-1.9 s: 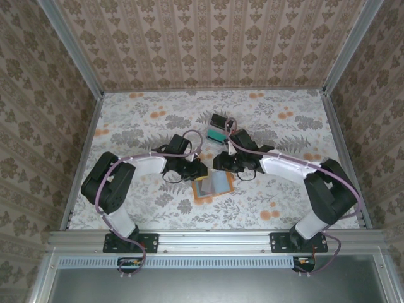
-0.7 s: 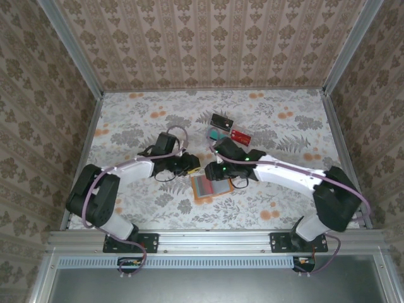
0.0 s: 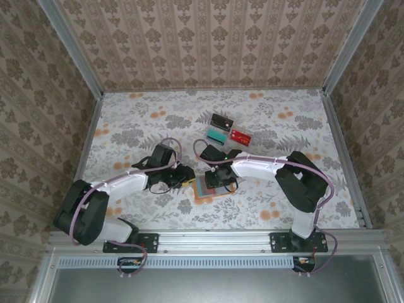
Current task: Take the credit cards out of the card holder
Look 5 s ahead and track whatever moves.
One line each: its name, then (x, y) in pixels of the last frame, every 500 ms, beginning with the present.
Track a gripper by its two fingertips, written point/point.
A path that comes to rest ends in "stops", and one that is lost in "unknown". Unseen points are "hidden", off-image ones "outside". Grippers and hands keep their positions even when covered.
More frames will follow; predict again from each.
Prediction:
orange card holder: (213, 185) (213, 185) (213, 185) (213, 184) (204, 186) (203, 186) (203, 186) (206, 185) stops
red credit card: (208, 186) (209, 185) (209, 185) (208, 184) (199, 184) (209, 184) (208, 184) (211, 183) stops
teal credit card: (204, 186) (205, 186) (204, 186) (204, 186) (194, 186) (194, 186) (194, 186) (197, 186) stops
robot's left gripper: (191, 181)/(195, 178) (197, 183)/(201, 180) (198, 184)/(202, 181) (202, 182)/(202, 182) (194, 181)/(197, 179) (206, 178)/(214, 173) (197, 176)/(204, 171) (197, 181)/(202, 178) (201, 185)/(204, 183) (199, 186)/(203, 184) (202, 183)/(205, 181)
robot's right gripper: (211, 185)/(218, 183) (212, 185)/(218, 183) (212, 184)/(218, 184) (211, 183)/(217, 183) (208, 171)/(215, 171) (215, 168)/(222, 169) (210, 174)/(216, 174) (212, 183)/(217, 183) (214, 182)/(218, 182) (219, 181)/(224, 181) (220, 182)/(223, 182)

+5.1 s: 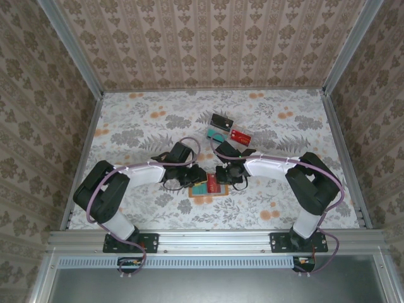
red credit card: (213, 183) (214, 183) (215, 183) (210, 181) (205, 180) (198, 161) (199, 140) (202, 132) (219, 124) (235, 125) (238, 130)
robot's left gripper: (203, 182)/(206, 181) (205, 182)/(208, 181) (209, 183)/(212, 181) (209, 182)/(209, 182) (202, 180)/(202, 180) (189, 159)/(189, 159) (195, 137)/(195, 137) (197, 133)/(197, 133) (180, 148)/(187, 139) (162, 158)/(177, 145) (159, 163)/(174, 152)
robot's right gripper: (220, 182)/(223, 182) (219, 182)/(223, 182) (219, 182)/(222, 182) (219, 182)/(222, 182) (219, 182)/(222, 182) (210, 158)/(220, 161) (208, 139)/(214, 146) (209, 134)/(209, 135) (226, 128)/(226, 128) (244, 128)/(244, 128) (243, 134)/(244, 134)

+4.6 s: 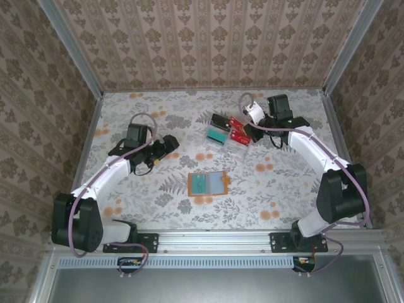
red credit card: (238, 126) (239, 131) (239, 136) (239, 137) (240, 138) hidden (240, 138) stops
robot's left gripper: (161, 158)/(176, 146) (159, 162)/(174, 151) (159, 162)/(174, 151) (160, 162)/(174, 151) (159, 164)/(174, 153) (168, 171)/(183, 163) (180, 179)/(189, 175) (188, 180)/(192, 178) stops
robot's right gripper: (244, 128)/(244, 128) (243, 135)/(244, 134) (246, 136)/(246, 135) (245, 134)/(247, 130) (240, 119)/(249, 115) (209, 157)/(218, 158) (201, 177)/(207, 178) (204, 181)/(208, 182) (204, 182)/(208, 183) (206, 182)/(207, 183) (211, 181)/(213, 182)

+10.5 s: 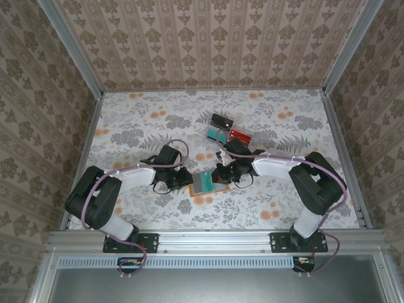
teal credit card: (207, 181) (215, 167) (208, 146) (202, 142) (203, 138) (211, 129) (215, 130) (217, 133) (217, 134) stops
robot's left gripper: (189, 184)/(191, 183) (186, 170)/(196, 166) (195, 148)/(204, 143) (199, 139)/(200, 138) (197, 137)/(197, 137) (161, 164)/(175, 156) (152, 170)/(172, 161) (156, 170)/(176, 162) (157, 170)/(176, 163) (159, 172)/(178, 165) (156, 171)/(175, 163)
robot's right gripper: (212, 182)/(213, 182) (219, 169)/(220, 169) (212, 148)/(213, 148) (208, 145)/(208, 145) (203, 140)/(203, 140) (213, 129)/(213, 129) (216, 128)/(217, 128) (216, 131)/(217, 130) (219, 133)/(221, 131) (218, 133)/(222, 129) (210, 156)/(219, 151)

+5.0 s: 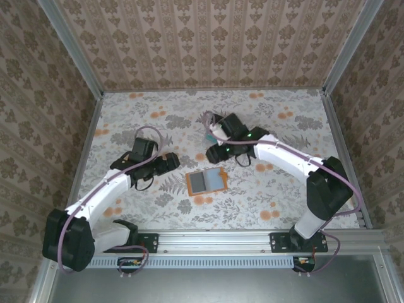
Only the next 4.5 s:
robot's left gripper: (156, 171)/(175, 163) (149, 175)/(168, 165) (157, 176)/(175, 167) (178, 176)/(189, 170) (190, 179)/(197, 174) (194, 179)/(200, 176) (194, 176)/(194, 176) (194, 174)/(200, 170) (203, 174)/(209, 170) (193, 171)/(198, 168)
robot's right gripper: (209, 157)/(219, 152) (199, 186)/(212, 180) (203, 187)/(215, 183) (208, 186)/(217, 184) (209, 186)/(218, 184) (209, 186)/(217, 184) (208, 175)/(218, 174) (211, 170)/(222, 169) (215, 166)/(225, 165) (211, 175)/(216, 174)

